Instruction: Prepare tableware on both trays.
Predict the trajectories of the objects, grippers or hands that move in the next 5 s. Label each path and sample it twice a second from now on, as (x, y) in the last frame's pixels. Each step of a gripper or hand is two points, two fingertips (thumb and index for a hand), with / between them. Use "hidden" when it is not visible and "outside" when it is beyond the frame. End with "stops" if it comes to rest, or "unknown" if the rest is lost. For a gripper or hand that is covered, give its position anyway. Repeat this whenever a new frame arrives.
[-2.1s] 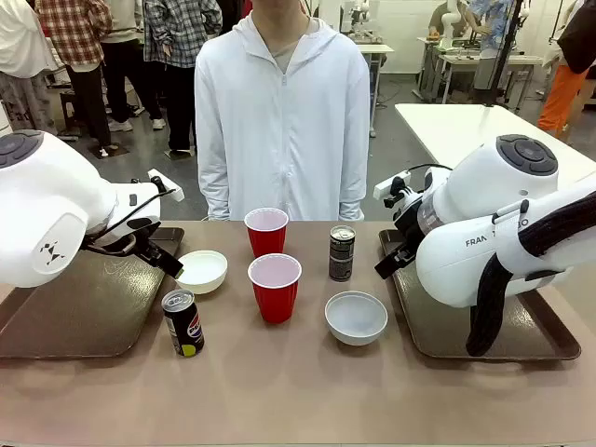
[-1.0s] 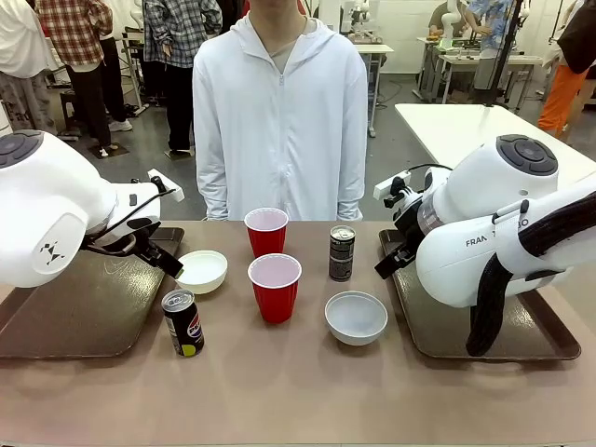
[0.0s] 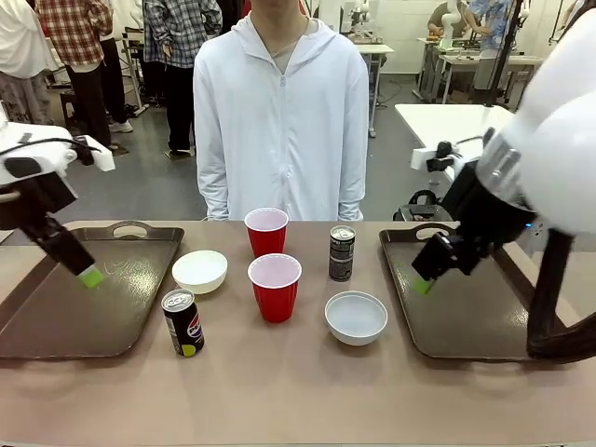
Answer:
red plastic cup: (266, 234) (266, 234) (266, 234) (266, 234) (266, 234) (266, 234) (266, 234) (267, 234) (259, 221) (233, 189) (207, 156)
hand on the left: outside outside outside outside outside outside (250, 207)/(239, 221) (273, 230)/(250, 250) (272, 219)/(251, 238) (245, 184)/(228, 205) (219, 149)/(206, 173)
robot's left gripper: (97, 281)/(69, 257) (90, 285)/(62, 263) (65, 236)/(49, 253) outside outside stops
robot's right gripper: (461, 269)/(419, 286) (473, 279)/(429, 292) (494, 255)/(468, 227) (591, 278)/(583, 235) (577, 297)/(565, 257) (580, 298)/(567, 258) (579, 298)/(566, 258) (579, 298)/(566, 258) (575, 297)/(559, 258) (517, 255)/(478, 225) (462, 274)/(415, 262)

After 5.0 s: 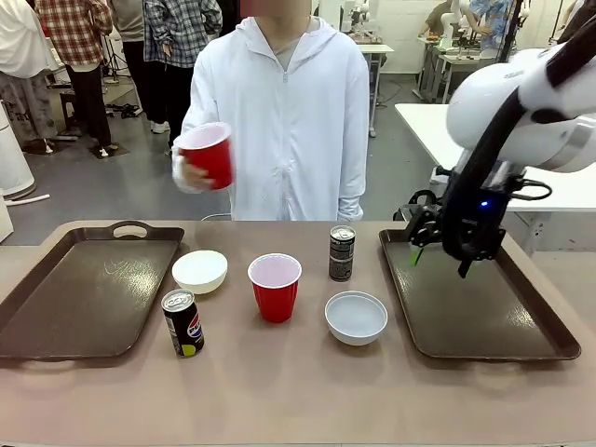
red plastic cup: (207, 156) (102, 208) (83, 231) stops
black soda can: (342, 253) (342, 253) (342, 253) (342, 253) (342, 253) (342, 253) (342, 253) (342, 253) (342, 253) (342, 253) (363, 246)
light grey bowl: (356, 318) (356, 318) (356, 318) (356, 318) (356, 318) (354, 317) (349, 314) (357, 312) (397, 287) (463, 266) (505, 263)
hand on the left: (219, 149)/(206, 173) (126, 205)/(90, 217) (113, 233)/(73, 233) (127, 212)/(122, 208) outside outside outside outside outside outside outside
hand on the right: outside outside outside outside outside outside outside outside (318, 194)/(314, 204) (321, 224)/(330, 233) (345, 249)/(368, 254)
robot's right gripper: (462, 274)/(415, 262) (460, 276)/(412, 265) (438, 276)/(391, 268) (413, 296)/(367, 291) (395, 309)/(357, 307) (384, 316)/(366, 315) (376, 314)/(375, 314) (385, 311)/(384, 311) (415, 281)/(414, 281) (510, 259)/(509, 259) (540, 257)/(539, 257)

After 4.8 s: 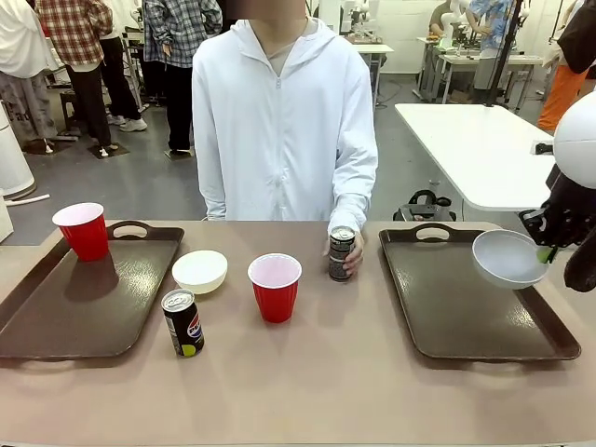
black soda can: (342, 253) (394, 235) (443, 233) (460, 243) stops
light grey bowl: (510, 259) (498, 269) (498, 286) (508, 297) (503, 297) (487, 296) (470, 295) (464, 294) stops
hand on the right: (324, 254)/(346, 262) (376, 240)/(402, 242) (427, 242)/(454, 240) (443, 229)/(461, 228) (440, 205)/(450, 207) outside outside outside outside outside outside
robot's right gripper: (543, 258)/(542, 258) (531, 263)/(530, 263) (523, 291)/(522, 291) (563, 295)/(562, 295) (529, 283)/(528, 283) (496, 287)/(495, 287) (510, 287)/(477, 288) (518, 279)/(485, 280) (553, 262)/(501, 264) stops

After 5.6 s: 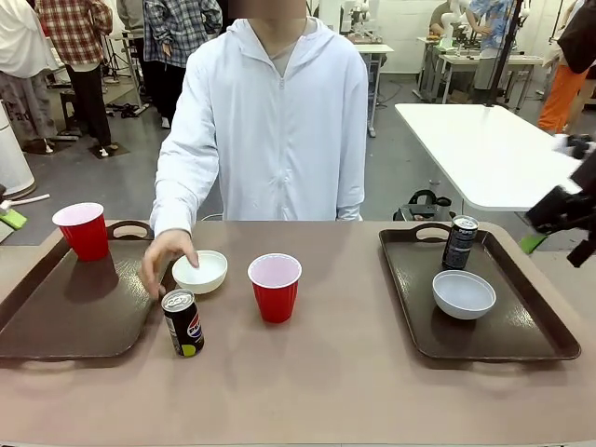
black and lime Pepsi can: (183, 323) (173, 314) (162, 304) (151, 295) (140, 285) (129, 276) (118, 267) (107, 257) (102, 253) stops
hand on the left: (197, 266)/(155, 296) (194, 259)/(155, 285) (190, 252)/(156, 274) (186, 245)/(156, 264) (182, 238)/(157, 253) (179, 230)/(158, 242) (175, 223)/(158, 231) (171, 216)/(159, 220) outside outside outside
robot's left gripper: (23, 228)/outside (42, 240)/(1, 247) (40, 242)/outside (45, 249)/(5, 252) (68, 267)/(30, 262) (125, 279)/(92, 263) (44, 299)/(14, 282) (47, 300)/(14, 287) (146, 269)/(107, 264) (201, 259)/(163, 254) (201, 264)/(164, 259)
robot's right gripper: (573, 262)/(528, 248) outside outside outside outside outside outside outside stops

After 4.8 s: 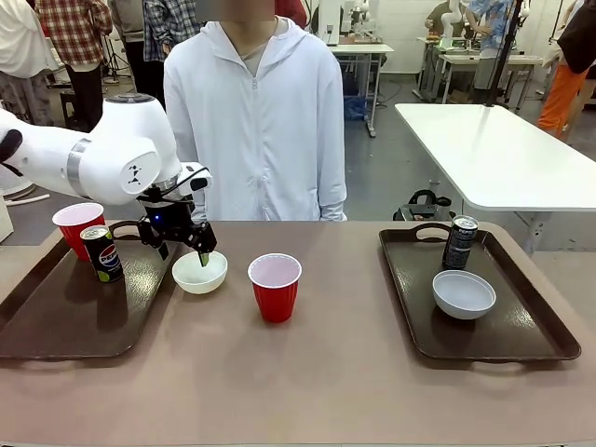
red plastic cup: (275, 287) (275, 287) (275, 287) (275, 287) (275, 287) (275, 287) (274, 287) (271, 234) (274, 162) (319, 152) (399, 215)
white bowl: (199, 272) (199, 272) (199, 272) (199, 271) (200, 268) (192, 273) (123, 261) (50, 255) (38, 270) (47, 288) (51, 298)
hand on the right: outside outside outside outside (320, 188)/(321, 195) (296, 232)/(318, 247) (272, 268)/(303, 286) (262, 233)/(287, 251) (261, 171)/(278, 184) (303, 157)/(323, 170) (378, 212)/(414, 219)
robot's left gripper: (204, 263)/(167, 258) (197, 264)/(168, 261) (188, 264)/(175, 262) (180, 271)/(171, 270) (179, 265)/(177, 264) (176, 270)/(174, 270) (105, 258)/(103, 258) (20, 248)/(18, 248) (22, 261)/(20, 261) (28, 287)/(26, 286) (37, 294)/(27, 292)

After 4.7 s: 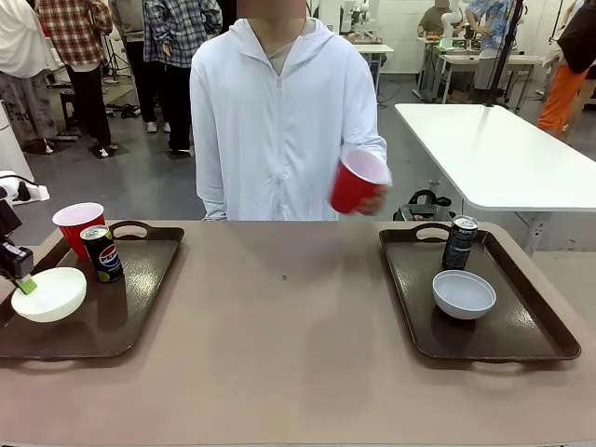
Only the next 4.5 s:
red plastic cup: (358, 181) (426, 238) (427, 249) stops
hand on the right: (346, 174)/(371, 193) (400, 237)/(443, 237) (399, 241)/(441, 230) (395, 218)/(403, 218) outside outside outside outside outside outside
robot's left gripper: (30, 291)/(29, 291) (43, 293)/(16, 289) (38, 292)/(16, 288) (28, 278)/outside (17, 268)/outside (19, 269)/outside (19, 269)/outside (19, 269)/outside outside outside

